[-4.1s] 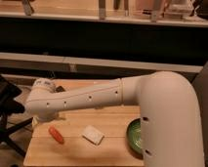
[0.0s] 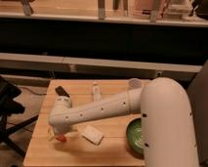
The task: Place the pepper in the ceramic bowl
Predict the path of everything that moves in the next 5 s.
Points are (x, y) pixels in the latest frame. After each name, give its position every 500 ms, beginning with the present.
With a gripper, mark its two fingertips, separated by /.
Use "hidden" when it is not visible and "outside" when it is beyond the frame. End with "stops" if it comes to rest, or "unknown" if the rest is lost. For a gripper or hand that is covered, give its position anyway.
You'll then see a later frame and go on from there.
red pepper: (58, 135) (58, 135) (58, 134) (59, 133) (60, 132) (61, 131) (62, 131) (64, 130) (65, 129) (66, 128) (67, 127)
robot's right gripper: (75, 131)/(51, 139) (61, 123)/(39, 137) (61, 124)/(41, 137) (63, 129)/(42, 143) (64, 130)/(44, 144) (65, 130)/(44, 144) (63, 134)/(47, 144) (61, 136)/(51, 143) (58, 140)/(56, 141) (61, 137)/(59, 138) (64, 134)/(62, 135)

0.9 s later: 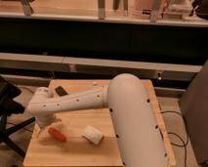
red pepper: (58, 135) (59, 134) (60, 133) (61, 132) (62, 131) (63, 130) (65, 129) (66, 128) (67, 127) (68, 126) (69, 125)
robot's right gripper: (60, 123)/(40, 137) (63, 129)/(42, 143) (64, 129)/(44, 143) (64, 130)/(44, 144) (64, 133)/(47, 145) (63, 135)/(49, 143) (58, 140)/(56, 141) (60, 137)/(58, 138) (63, 135)/(61, 136) (67, 132)/(65, 133) (73, 127)/(71, 128)

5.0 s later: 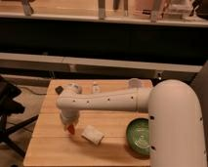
red pepper: (69, 125) (76, 126) (83, 126) (90, 127) (96, 127) (103, 128) (110, 128) (117, 129) (124, 130) (130, 130) (137, 131)
robot's right gripper: (73, 127)/(71, 128) (81, 123)/(79, 124) (89, 121)/(87, 122) (97, 120)/(95, 120) (109, 121)/(107, 121) (117, 122)/(115, 122) (129, 125)/(127, 125) (132, 128)/(130, 128) (137, 131)/(135, 131) (139, 134)/(137, 134) (141, 135)/(137, 134)

